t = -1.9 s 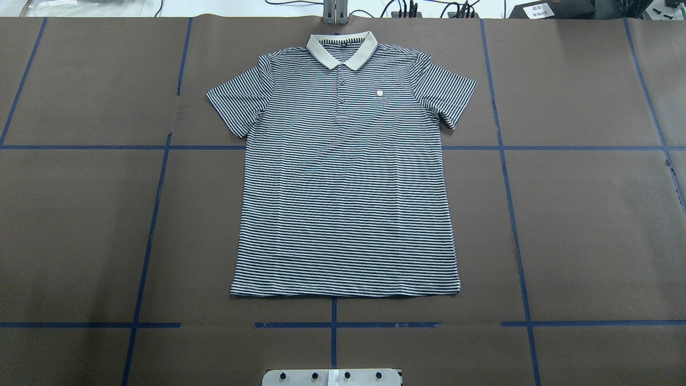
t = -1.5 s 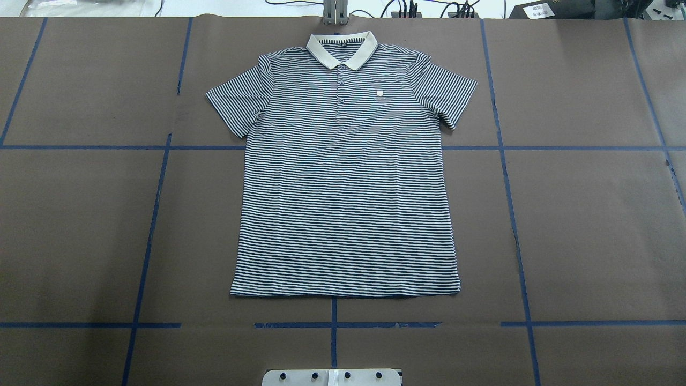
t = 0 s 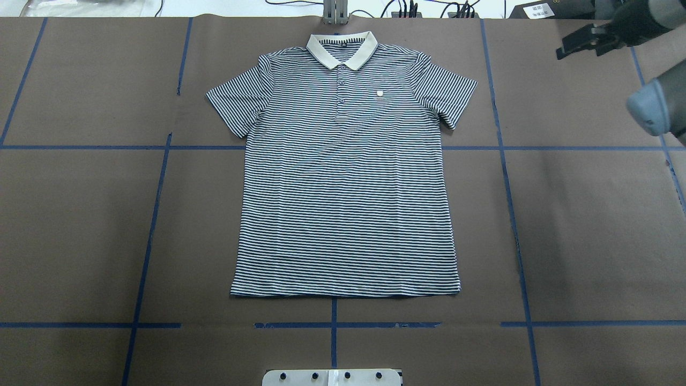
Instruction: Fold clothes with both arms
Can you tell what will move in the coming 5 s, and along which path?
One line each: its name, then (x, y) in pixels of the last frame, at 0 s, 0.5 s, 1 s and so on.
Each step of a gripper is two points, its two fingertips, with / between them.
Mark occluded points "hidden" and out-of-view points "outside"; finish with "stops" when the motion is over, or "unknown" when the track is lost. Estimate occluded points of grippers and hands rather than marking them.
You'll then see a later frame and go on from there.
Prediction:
robot's right gripper: (559, 57)/(595, 53) (488, 53)/(520, 54) (469, 75)/(490, 74) (466, 83)/(486, 82) (466, 82)/(483, 82) (467, 85)/(483, 85) (464, 85)/(477, 85) (469, 83)/(469, 83) (454, 72)/(454, 72) (404, 72)/(405, 72) (388, 77)/(388, 77)

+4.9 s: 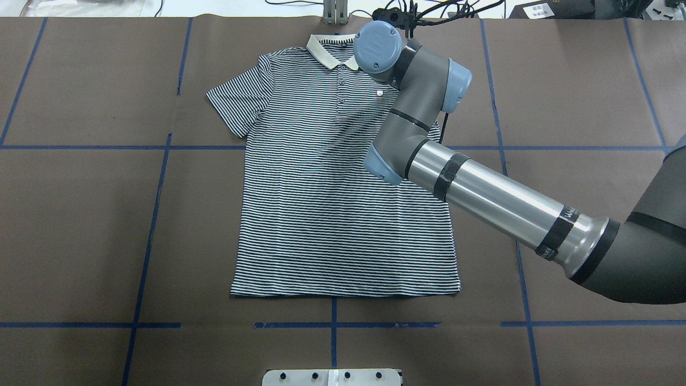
robot's left gripper: outside outside outside outside outside (37, 47)/(72, 60) (145, 66)/(174, 68) (193, 85)/(218, 86) (203, 89)/(222, 89) (203, 91)/(219, 91) (215, 88)/(215, 88)
robot's right gripper: (389, 77)/(389, 77) (383, 78)/(383, 78) (379, 81)/(379, 81) (368, 77)/(383, 79) (375, 50)/(412, 49) (447, 31)/(484, 26) (518, 39)/(551, 32) (525, 44)/(558, 37) stops

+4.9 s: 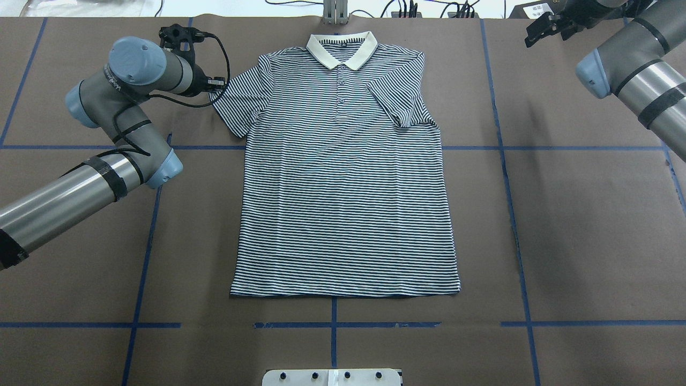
robot's left gripper: (212, 89)/(216, 89) (226, 82)/(227, 82) (283, 85)/(283, 85) (303, 90)/(303, 90) (302, 89)/(313, 89) (272, 104)/(310, 103) (239, 155)/(279, 157) (222, 241)/(262, 240) (229, 276)/(254, 273) (230, 281)/(250, 277) (230, 281)/(248, 278)
robot's right gripper: (526, 45)/(559, 38) (526, 45)/(560, 38) (526, 46)/(559, 39) (524, 47)/(558, 40) (510, 48)/(544, 43) (474, 90)/(507, 87) (448, 179)/(486, 184) (438, 256)/(479, 261) (432, 268)/(473, 274) stops

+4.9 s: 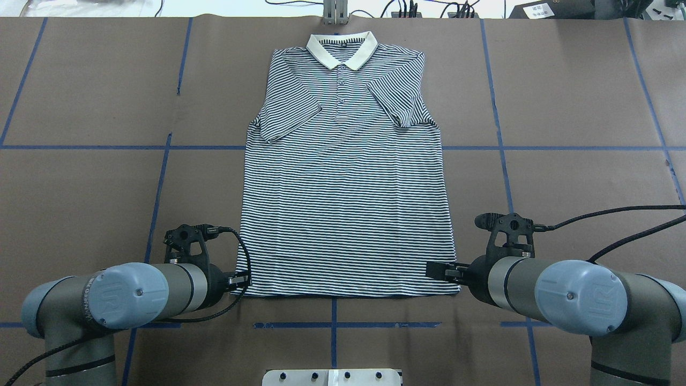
robot's left gripper: (230, 281)/(248, 278) (230, 283)/(247, 280) (231, 283)/(246, 281) (239, 281)/(239, 281) (239, 281)/(240, 281) (239, 281)/(240, 281) (240, 281)/(240, 281) (244, 278)/(244, 278) (250, 278)/(251, 278) stops
robot's right gripper: (431, 268)/(473, 274) (431, 268)/(473, 274) (432, 268)/(473, 274) (430, 265)/(472, 271) (418, 257)/(459, 262) (421, 248)/(462, 251) (413, 246)/(455, 243) (428, 239)/(471, 240) (432, 253)/(467, 260) (439, 267)/(466, 272) (439, 275)/(461, 280)

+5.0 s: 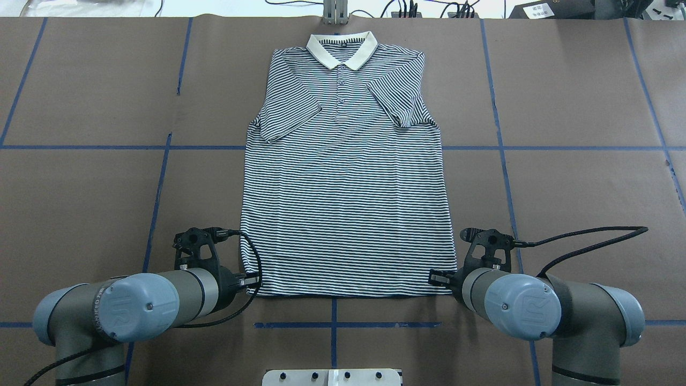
striped polo shirt: (345, 175) (345, 175) (345, 176) (345, 205) (339, 225) (337, 183) (335, 173) (334, 167) stops
robot's left gripper: (250, 277)/(251, 277) (250, 277)/(251, 277) (250, 277)/(250, 277) (225, 300)/(225, 300) (196, 294)/(197, 294) (208, 194)/(209, 194) (216, 120)/(217, 120) (232, 102)/(233, 102) (233, 104)/(234, 104) (231, 108)/(236, 109) (212, 112)/(243, 117)
robot's right gripper: (439, 276)/(461, 280) (448, 281)/(450, 281) (452, 282)/(452, 282) (470, 289)/(470, 289) (489, 282)/(490, 282) (472, 191)/(472, 191) (449, 122)/(449, 122) (425, 93)/(426, 93) (431, 92)/(431, 92) (424, 98)/(437, 102) (424, 92)/(461, 96)

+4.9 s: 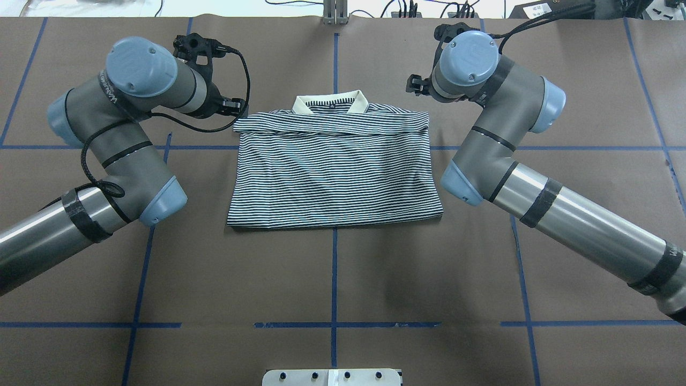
striped polo shirt: (333, 166) (333, 166) (333, 166) (333, 166) (333, 166) (333, 166) (333, 166) (328, 163) (322, 160) (312, 150) (299, 137)
robot's left gripper: (215, 111)/(240, 114) (210, 153)/(247, 156) (218, 210)/(240, 208) (227, 224)/(244, 222) (231, 227)/(245, 226) (231, 227)/(245, 226) (233, 225)/(241, 224) (235, 222)/(236, 222) (213, 189)/(214, 189) (203, 131)/(204, 131) (202, 93)/(203, 93)
robot's right gripper: (420, 93)/(452, 98) (450, 93)/(486, 95) (457, 92)/(493, 94) stops

